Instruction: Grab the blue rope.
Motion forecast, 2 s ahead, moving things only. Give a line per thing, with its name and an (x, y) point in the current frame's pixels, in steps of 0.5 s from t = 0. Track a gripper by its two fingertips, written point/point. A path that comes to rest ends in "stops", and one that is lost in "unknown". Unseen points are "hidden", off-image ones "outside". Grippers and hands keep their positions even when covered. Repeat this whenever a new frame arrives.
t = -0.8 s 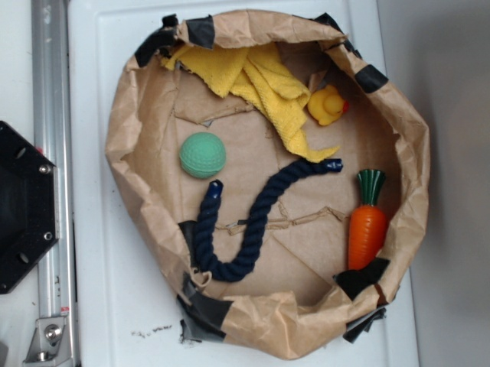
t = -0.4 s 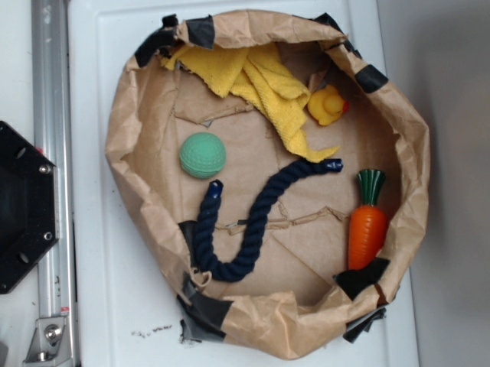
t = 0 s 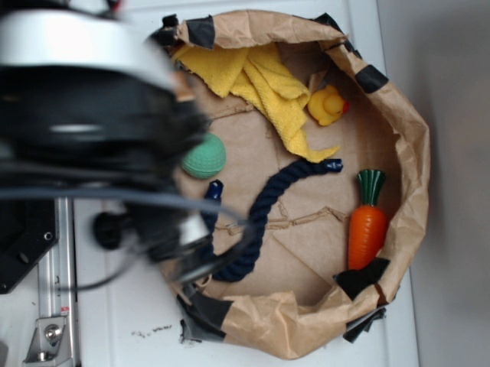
dark blue rope: (259, 214) (259, 214) (260, 215) (263, 217) (266, 230)
black robot gripper: (126, 157)/(184, 164) (235, 161)/(292, 169) (245, 183)/(297, 191) (257, 197)/(291, 205) (263, 215)/(281, 221)

